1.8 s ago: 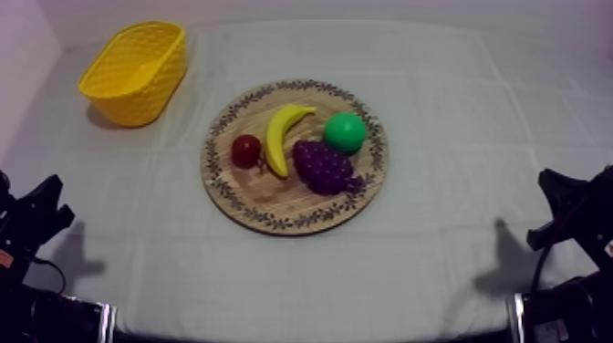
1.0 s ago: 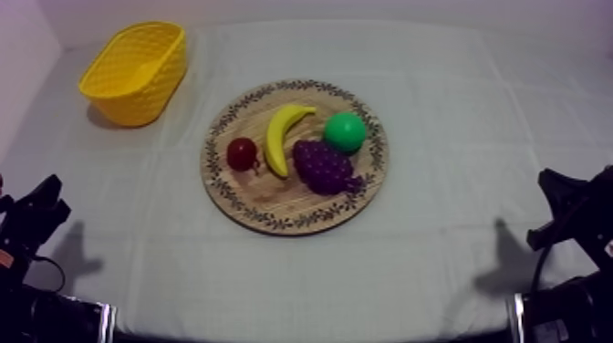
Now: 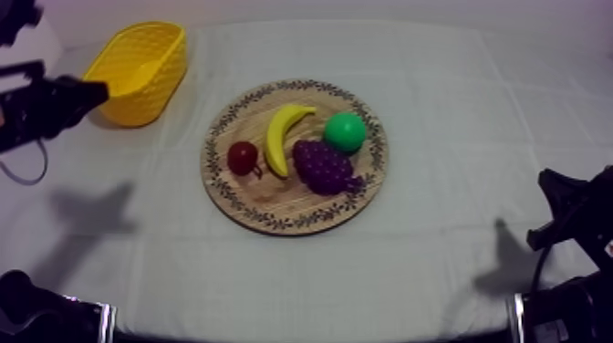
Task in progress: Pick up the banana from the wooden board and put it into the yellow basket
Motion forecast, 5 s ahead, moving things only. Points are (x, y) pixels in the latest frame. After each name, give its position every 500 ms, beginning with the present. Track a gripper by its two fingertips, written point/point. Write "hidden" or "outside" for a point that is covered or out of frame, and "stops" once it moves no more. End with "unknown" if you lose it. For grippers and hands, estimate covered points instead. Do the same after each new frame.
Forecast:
yellow banana: (278, 134) (278, 134) (278, 134) (278, 134) (278, 134) (278, 134) (278, 134) (278, 134) (278, 134) (277, 112) (224, 36)
robot's left gripper: (112, 92)/(115, 92) (252, 63)/(261, 63) (276, 82)/(284, 83) (261, 95)/(271, 96) (239, 95)/(292, 99) (243, 105)/(298, 112) (252, 119)/(302, 126) (259, 126)/(304, 133) (269, 134)/(292, 136) (272, 124)/(293, 126) (218, 30)/(240, 28)

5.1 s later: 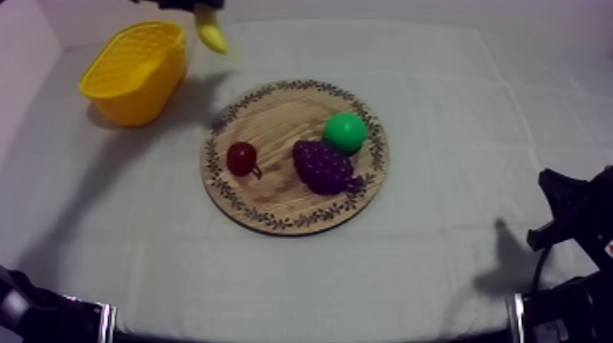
yellow banana: (206, 14) (127, 22) (132, 45) (136, 69) (139, 80) hidden hidden hidden hidden hidden hidden
robot's left gripper: (192, 9)/(215, 6) (122, 26)/(140, 22) (132, 44)/(149, 42) (137, 68)/(153, 66) (141, 76)/(158, 74) (142, 75)/(162, 73) (143, 66)/(145, 65) (111, 25)/(111, 25) (53, 55)/(53, 55) (66, 168)/(66, 168) (62, 183)/(62, 183)

